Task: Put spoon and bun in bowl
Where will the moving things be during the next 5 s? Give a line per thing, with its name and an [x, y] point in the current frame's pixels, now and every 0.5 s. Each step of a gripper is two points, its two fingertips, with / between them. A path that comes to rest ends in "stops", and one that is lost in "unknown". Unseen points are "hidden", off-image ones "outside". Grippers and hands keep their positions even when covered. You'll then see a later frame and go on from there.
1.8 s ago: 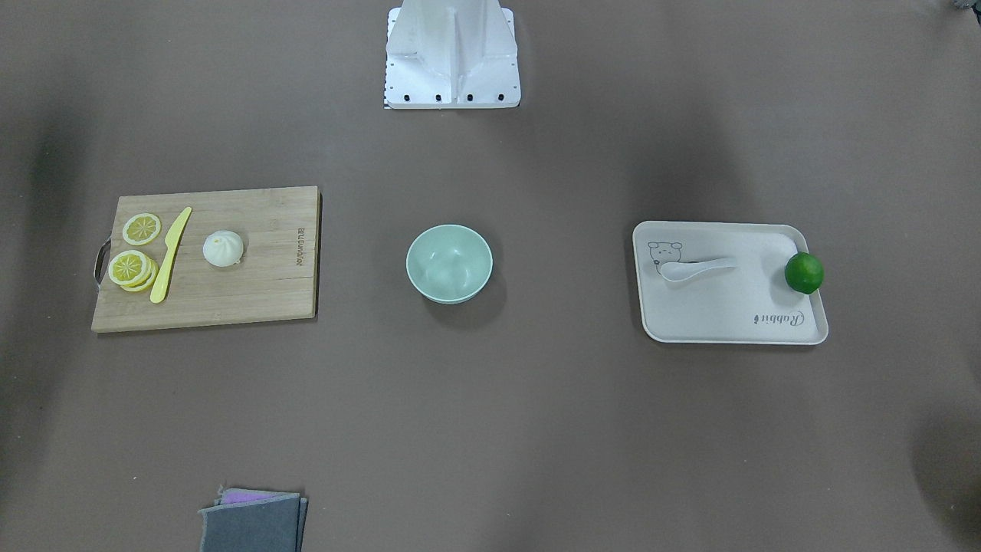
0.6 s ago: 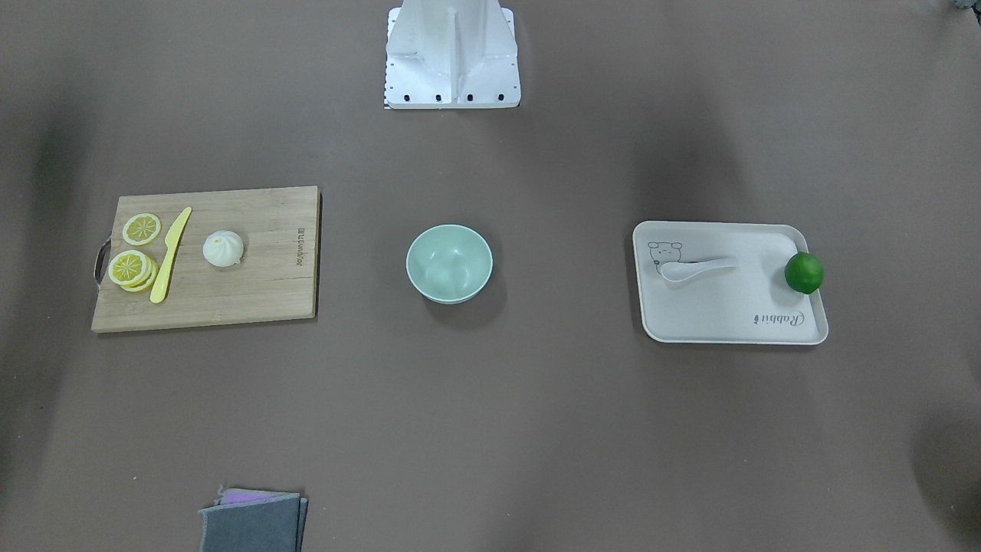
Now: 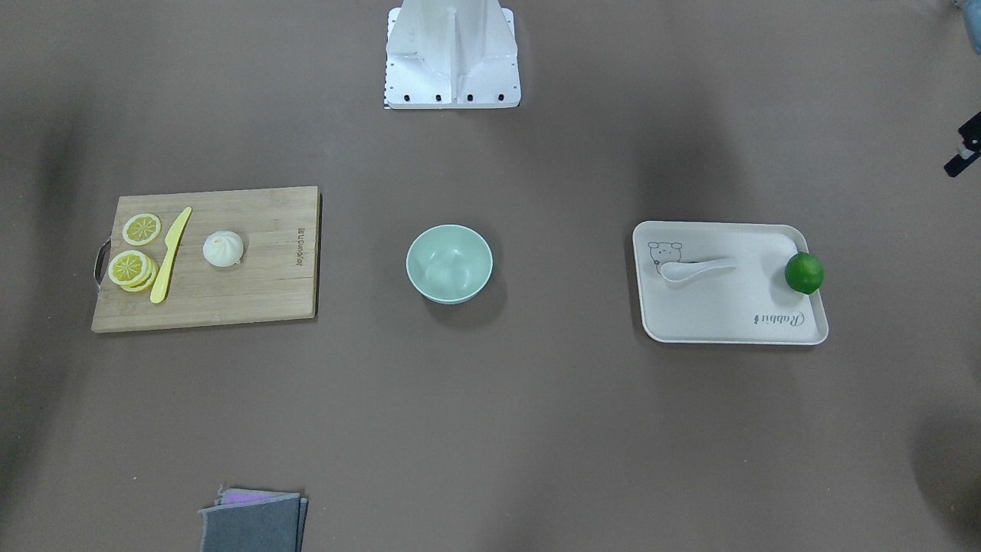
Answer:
white ceramic spoon: [694, 270] [694, 270] [694, 270] [694, 270] [694, 270] [694, 270] [693, 269] [692, 269] [683, 264] [666, 257] [532, 232]
robot's left gripper: outside/[945, 175] [841, 228]/[794, 198] [757, 246]/[719, 215] [734, 255]/[706, 227] [728, 275]/[704, 249] [726, 283]/[705, 261] [723, 279]/[705, 260] [716, 275]/[701, 259] [704, 266]/[698, 259] [642, 247]/[634, 241] [547, 221]/[539, 215]
robot's right gripper: outside outside [73, 209]/[9, 220] [141, 201]/[80, 212] [173, 195]/[114, 208] [179, 193]/[120, 207] [188, 188]/[130, 200] [189, 187]/[131, 197] [188, 187]/[131, 197] [211, 194]/[154, 201] [231, 212]/[174, 219]

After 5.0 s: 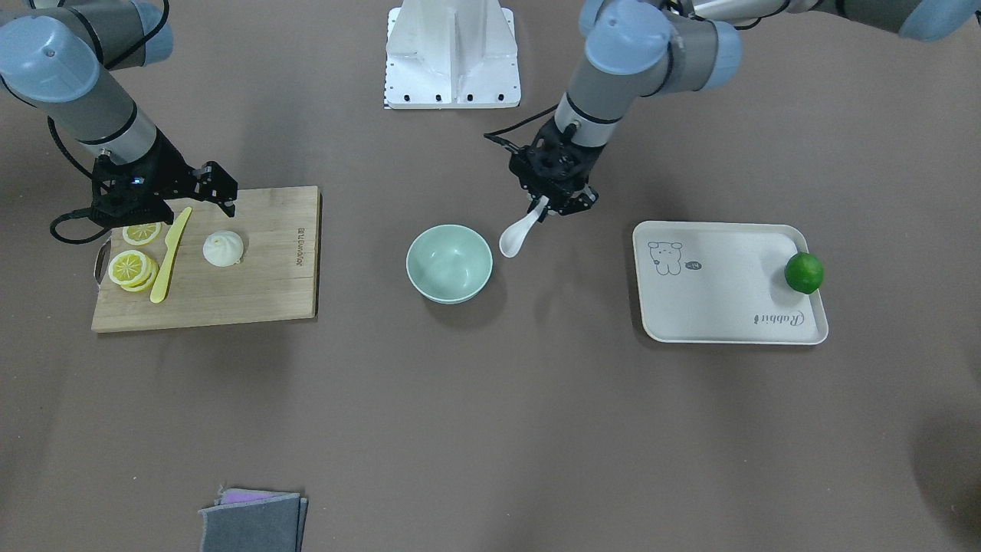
white ceramic spoon: [521, 230] [469, 220] [456, 247] [453, 255] stops
white steamed bun: [224, 248] [224, 248] [224, 248] [224, 248] [224, 248] [243, 245] [280, 239] [352, 238] [451, 240] [464, 264] [464, 270]
robot's left gripper: [540, 219]/[532, 213] [477, 210]/[469, 205] [467, 224]/[455, 216] [480, 224]/[437, 199] [505, 217]/[456, 189] [544, 221]/[493, 194] [647, 243]/[593, 213] [772, 253]/[716, 223] [818, 252]/[759, 224] [839, 252]/[778, 226] [898, 241]/[834, 220]
robot's right gripper: [231, 213]/[175, 220] [234, 218]/[178, 224] [233, 219]/[177, 225] [238, 222]/[183, 227] [242, 238]/[193, 242] [231, 240]/[215, 242] [258, 234]/[249, 235] [364, 225]/[359, 226] [460, 235]/[455, 236] [463, 232]/[424, 235] [347, 239]/[289, 248]

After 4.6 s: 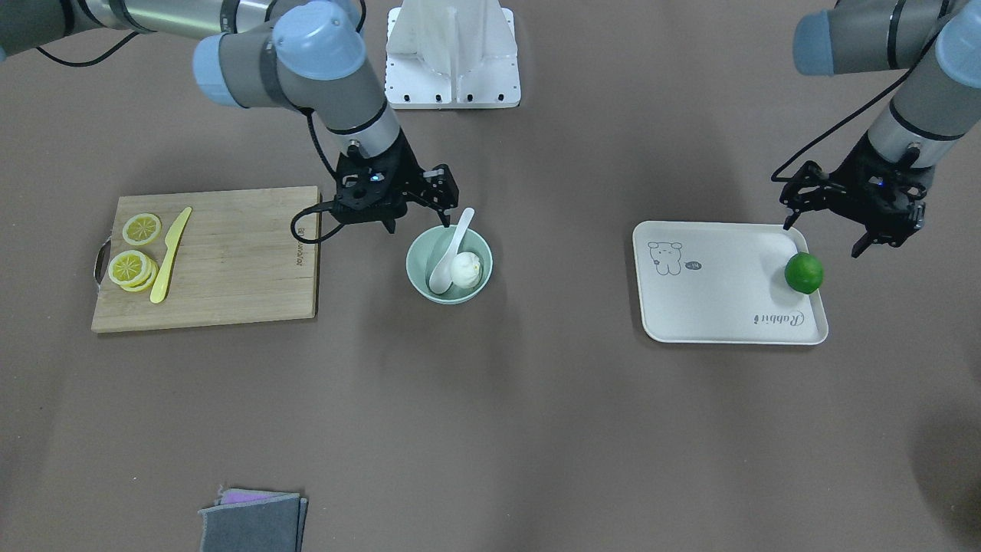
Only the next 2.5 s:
robot's left gripper: [848, 252]/[786, 227] [914, 233]/[853, 213] outside/[931, 191] outside/[949, 187] outside/[951, 192] outside/[978, 186]
robot's right gripper: [445, 229]/[399, 234] [308, 244]/[249, 255] [111, 257]/[44, 274] outside outside outside

